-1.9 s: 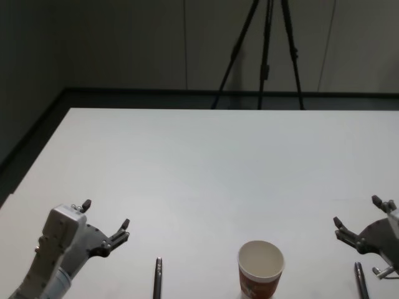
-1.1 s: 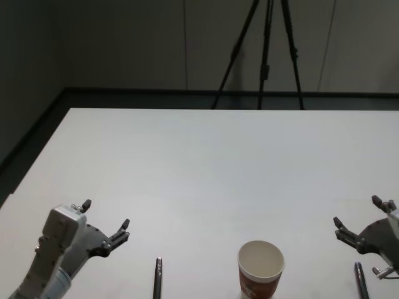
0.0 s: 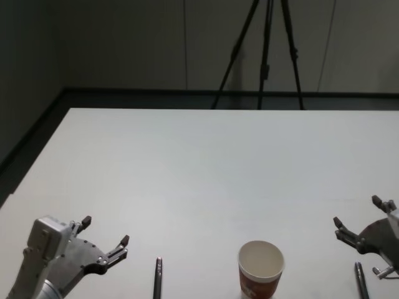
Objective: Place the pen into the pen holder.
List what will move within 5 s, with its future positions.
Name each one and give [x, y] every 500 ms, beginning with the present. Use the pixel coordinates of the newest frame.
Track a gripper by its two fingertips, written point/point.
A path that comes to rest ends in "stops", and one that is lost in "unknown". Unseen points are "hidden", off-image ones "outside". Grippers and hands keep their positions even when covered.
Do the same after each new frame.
left gripper: [89, 217]/[127, 237] [81, 224]/[119, 244] [84, 230]/[122, 250] [94, 238]/[131, 257] [105, 247]/[140, 265] [112, 255]/[147, 272] [118, 260]/[152, 276] [123, 264]/[158, 279] [130, 267]/[165, 281] [136, 270]/[171, 282] [140, 274]/[175, 286]

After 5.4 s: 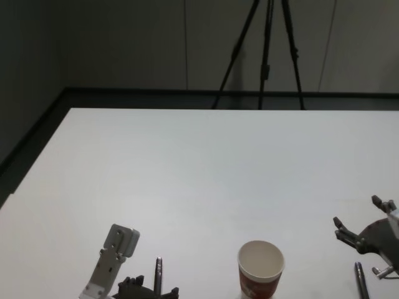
left gripper: [142, 277]/[177, 289] [141, 282]/[176, 293] [141, 287]/[176, 296] [140, 290]/[175, 298] [139, 293]/[174, 298] [139, 295]/[174, 298] stops

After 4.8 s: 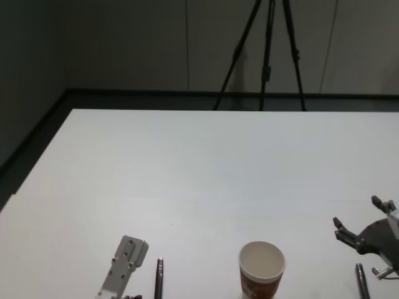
black pen with pink end: [159, 284] [159, 284] [159, 284] [158, 284] [158, 283] [161, 277] [156, 256] [153, 233] [146, 221] [139, 212] [127, 209]
left gripper: [140, 297]/[173, 298] [143, 296]/[171, 298] [145, 296]/[170, 298] [147, 297]/[165, 298] [149, 298]/[159, 298] [147, 294]/[154, 296] [141, 274]/[149, 279] [136, 254]/[145, 260] [128, 244]/[138, 250] [121, 236]/[131, 242] [108, 235]/[119, 241]

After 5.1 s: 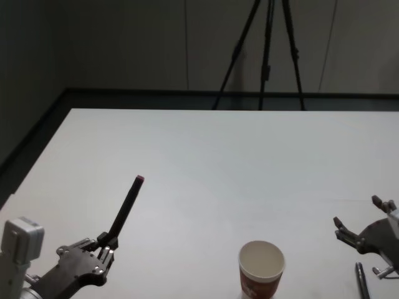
black pen with pink end: [124, 209] [147, 207] [177, 202] [203, 202] [227, 207] [254, 217] [276, 220] [280, 225] [284, 231] [288, 235] [288, 234]
left gripper: [105, 235]/[116, 242] [126, 231]/[137, 239] [155, 226]/[165, 236] [180, 226]/[190, 237] [202, 231]/[212, 244] [226, 240]/[236, 253] [246, 242]/[255, 256] [250, 246]/[259, 261] [255, 251]/[263, 266] [258, 255]/[266, 270] [258, 254]/[266, 269]

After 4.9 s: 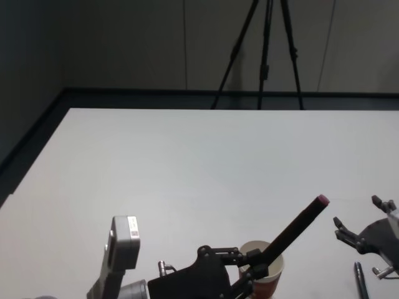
right gripper: [335, 219]/[374, 197] [334, 219]/[372, 197] [331, 226]/[367, 203] [328, 236]/[360, 211] [324, 249]/[352, 221] [321, 258]/[343, 226] [318, 267]/[336, 230] [314, 275]/[328, 235] [310, 277]/[320, 236] [304, 277]/[312, 236] [294, 274]/[304, 234]

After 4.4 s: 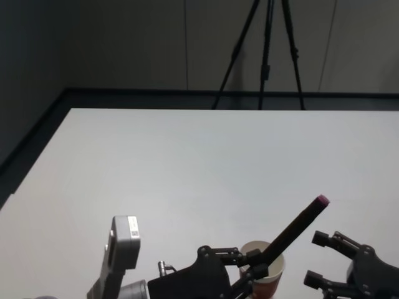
right gripper: [306, 278]/[314, 237] [296, 274]/[305, 235] [286, 271]/[297, 233] [274, 270]/[285, 232] [262, 269]/[273, 231] [257, 270]/[267, 231] [253, 270]/[263, 232] [254, 266]/[262, 233] [255, 261]/[262, 235] [257, 257]/[262, 238] [260, 255]/[264, 240]

